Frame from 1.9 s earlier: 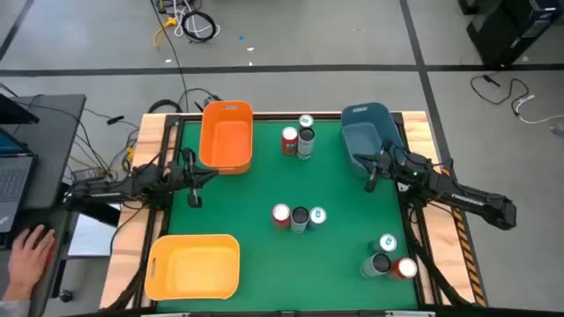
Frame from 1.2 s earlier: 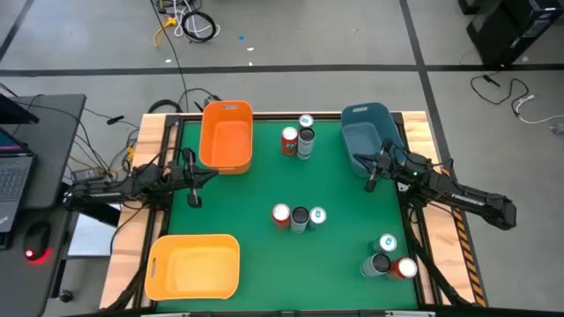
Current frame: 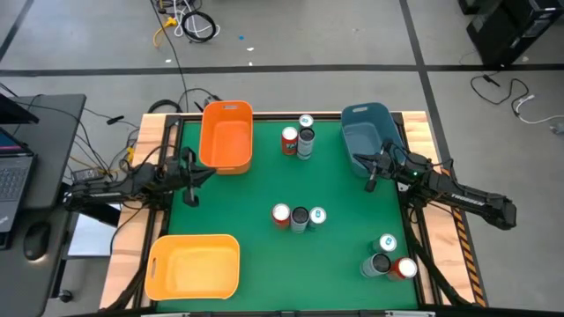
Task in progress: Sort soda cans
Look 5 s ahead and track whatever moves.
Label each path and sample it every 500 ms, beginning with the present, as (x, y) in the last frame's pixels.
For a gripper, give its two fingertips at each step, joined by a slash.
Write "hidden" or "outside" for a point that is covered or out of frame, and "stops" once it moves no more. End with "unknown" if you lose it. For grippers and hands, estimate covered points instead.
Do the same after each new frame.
robot's left gripper: (216, 170)/(216, 171) (208, 186)/(208, 187) (235, 189)/(234, 189) (255, 208)/(254, 210) (278, 206)/(274, 215) (284, 199)/(280, 217) (284, 202)/(280, 221) (284, 200)/(279, 220) (283, 200)/(279, 220) (284, 205)/(281, 224) (287, 208)/(282, 226)

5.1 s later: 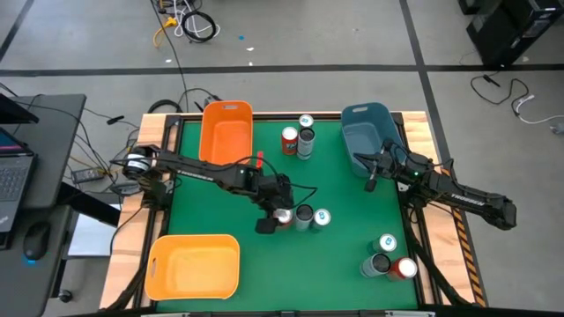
red soda can: (284, 217) (281, 217) (282, 217) (283, 217) (285, 219) (284, 220) (282, 219) (268, 209) (240, 195) (211, 223) (195, 251)
robot's left gripper: (285, 208)/(281, 226) (281, 205)/(278, 225) (282, 207)/(279, 226) (284, 206)/(281, 225) (285, 208)/(282, 227) (284, 209)/(281, 228) (281, 209)/(278, 225) (266, 200)/(265, 217) (234, 184)/(239, 201) (203, 214)/(210, 232) (182, 251)/(193, 267)

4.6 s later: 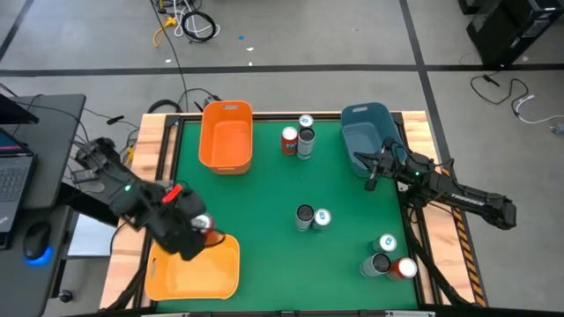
red soda can: (205, 229) (192, 257) (184, 273) (183, 272) (181, 273) (179, 274) (178, 274) hidden hidden hidden (177, 274)
robot's left gripper: (198, 221)/(206, 238) (180, 259)/(193, 274) (171, 272)/(188, 280) (173, 270)/(189, 278) (166, 271)/(187, 282) (161, 274)/(182, 286) (159, 273)/(179, 287) (182, 261)/(197, 279) (216, 227)/(225, 249) (253, 201)/(256, 217) (284, 199)/(284, 200)

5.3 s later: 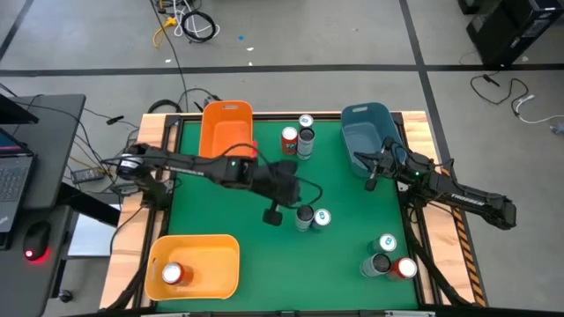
silver can with black top: (306, 144) (306, 144) (306, 144) (306, 144) (306, 144) (306, 144) (306, 144) (306, 144) (305, 143) (320, 136) (345, 124)
robot's left gripper: (300, 200)/(300, 200) (298, 184)/(298, 184) (277, 172)/(277, 172) (268, 151)/(268, 151) (267, 145)/(267, 145) (266, 143)/(266, 143) (267, 144)/(267, 144) stops
robot's right gripper: (354, 154)/(354, 153) (356, 149)/(356, 149) (359, 147)/(359, 147) (354, 144)/(355, 142) (336, 138)/(338, 133) (317, 138)/(322, 127) (303, 143)/(312, 127) (300, 142)/(309, 127) (298, 141)/(306, 129) (306, 127)/(314, 116) (344, 107)/(357, 101)

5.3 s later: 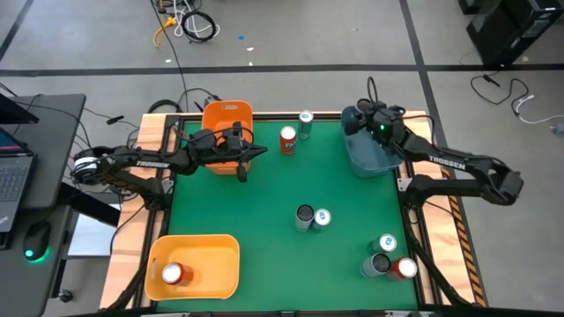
robot's right gripper: (354, 108)/(367, 105) (350, 113)/(362, 110) (346, 113)/(360, 110) (346, 113)/(361, 109) (339, 110)/(354, 103) (336, 110)/(351, 100) (325, 117)/(336, 105) (301, 121)/(313, 109) (295, 115)/(310, 105) (298, 113)/(313, 103) (297, 117)/(311, 108)

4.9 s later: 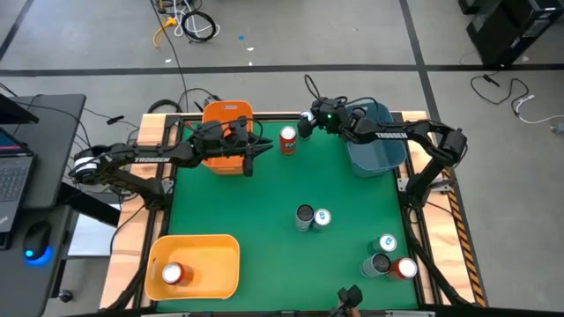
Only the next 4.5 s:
green soda can: (305, 125) (305, 125) (305, 125) (305, 124) (296, 112) (271, 121) (240, 146) (236, 150) stops
robot's left gripper: (272, 141)/(273, 146) (272, 141)/(273, 146) (272, 141)/(273, 146) (272, 141)/(273, 146) (270, 140)/(270, 142) (244, 134)/(244, 134) (232, 130)/(232, 130) stops
robot's right gripper: (298, 116)/(313, 107) (299, 119)/(312, 110) (298, 120)/(310, 112) (297, 119)/(306, 112) (294, 100)/(303, 92) (249, 119)/(255, 108) (224, 145)/(229, 134) (227, 148)/(231, 138) stops

